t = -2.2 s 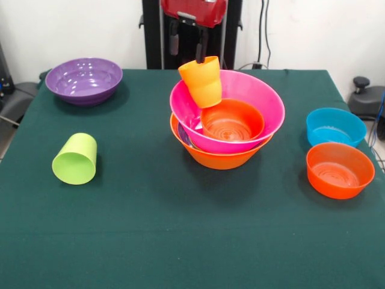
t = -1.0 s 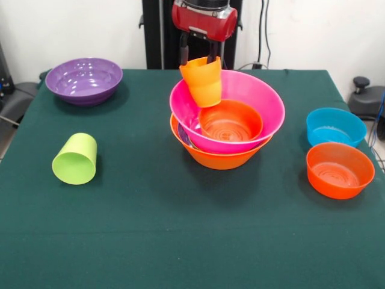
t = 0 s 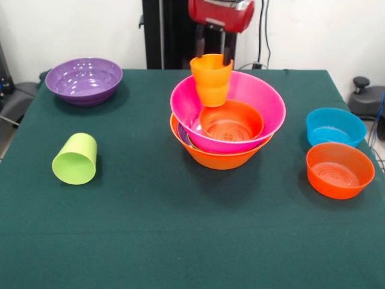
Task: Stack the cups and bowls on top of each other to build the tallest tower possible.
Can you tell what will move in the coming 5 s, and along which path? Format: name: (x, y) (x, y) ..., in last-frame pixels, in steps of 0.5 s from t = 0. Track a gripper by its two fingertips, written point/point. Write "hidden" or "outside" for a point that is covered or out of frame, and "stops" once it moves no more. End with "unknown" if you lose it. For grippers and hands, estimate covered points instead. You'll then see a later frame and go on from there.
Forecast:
gripper: (224, 65)/(204, 58) (255, 54)/(232, 47) (256, 65)/(232, 58) (221, 72)/(199, 65) (212, 61)/(192, 53) (215, 55)/(194, 48) (215, 57)/(195, 50) (218, 60)/(198, 53) (230, 59)/(209, 53) (231, 71)/(210, 66) (213, 92)/(193, 87)

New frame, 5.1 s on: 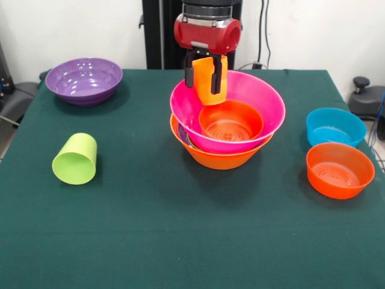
yellow-orange cup: (209, 79) (213, 79) (218, 78) (218, 78) (218, 78) (220, 78) stops
gripper: (212, 93)/(193, 88) (229, 86)/(210, 81) (248, 64)/(226, 60) (248, 56)/(226, 52) (247, 65)/(225, 61) (238, 71)/(218, 67) (239, 56)/(219, 53) (240, 51)/(219, 48) (241, 51)/(220, 48) (242, 50)/(221, 47) (246, 53)/(226, 50)

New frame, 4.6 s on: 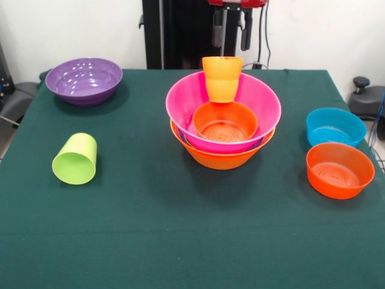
yellow-orange cup: (222, 78) (222, 78) (221, 78) (220, 78) (220, 78) (208, 76) (210, 78) (216, 74) (221, 74) (215, 91) (210, 107)
gripper: (242, 50)/(221, 47) (246, 55)/(226, 51) (236, 64)/(216, 60) (229, 63)/(210, 60) (230, 63)/(211, 60) (226, 62)/(222, 61) (227, 62)/(227, 62) (228, 61)/(228, 61) (240, 55)/(240, 55) (231, 74)/(231, 74) (225, 98)/(225, 98)

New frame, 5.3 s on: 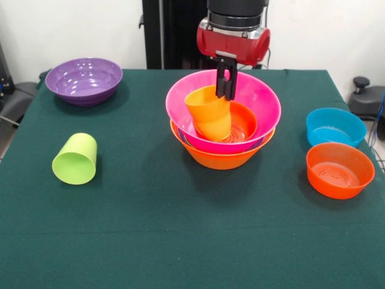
yellow-orange cup: (210, 113) (208, 112) (230, 122) (225, 121) stops
gripper: (225, 100)/(225, 100) (220, 97)/(220, 97) (231, 99)/(209, 92) (228, 97)/(206, 90) (225, 83)/(204, 75) (193, 55)/(174, 47) (137, 41)/(124, 35) (96, 58)/(86, 54) (126, 75)/(111, 73) (157, 81)/(141, 80) (152, 79)/(136, 79)

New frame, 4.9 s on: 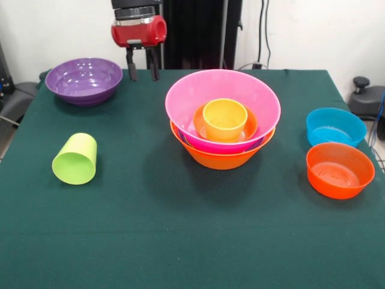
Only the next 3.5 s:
gripper: (158, 80)/(142, 80) (148, 78)/(132, 79) (144, 74)/(128, 75) (140, 74)/(124, 74) (128, 76)/(112, 75) (124, 85)/(108, 84) (128, 98)/(111, 97) (124, 105)/(122, 104)

